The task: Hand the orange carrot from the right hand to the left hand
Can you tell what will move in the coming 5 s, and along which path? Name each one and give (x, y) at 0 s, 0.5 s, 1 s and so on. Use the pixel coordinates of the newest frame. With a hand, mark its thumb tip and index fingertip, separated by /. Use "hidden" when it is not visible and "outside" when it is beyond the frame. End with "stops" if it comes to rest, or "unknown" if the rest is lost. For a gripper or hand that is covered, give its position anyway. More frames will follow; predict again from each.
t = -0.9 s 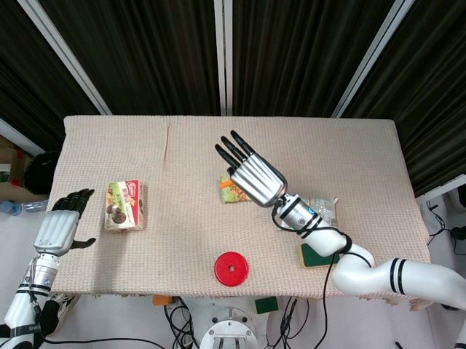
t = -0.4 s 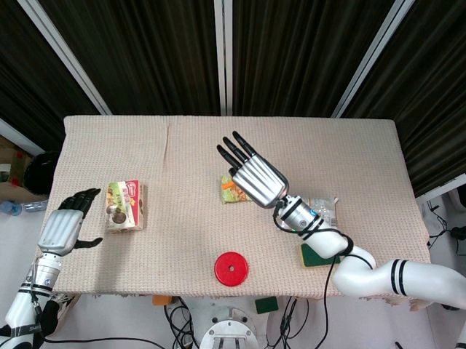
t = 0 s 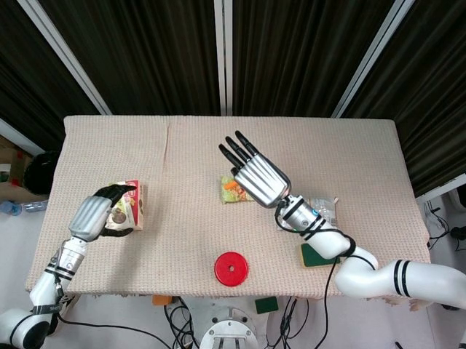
orange carrot: (233, 184) (231, 187) (230, 190) (221, 193) (216, 192) (210, 193) (208, 195) stops
left robot hand: (133, 229)/(136, 188) (159, 220)/(162, 190) (183, 211)/(184, 188) (198, 212)/(199, 193) (204, 206)/(204, 191) (205, 204)/(204, 191) (203, 202)/(202, 192) stops
right robot hand: (239, 185)/(236, 178) (237, 188)/(234, 181) (235, 190)/(232, 184) (226, 193)/(222, 187) (221, 193)/(217, 186) (216, 193)/(211, 187) stops

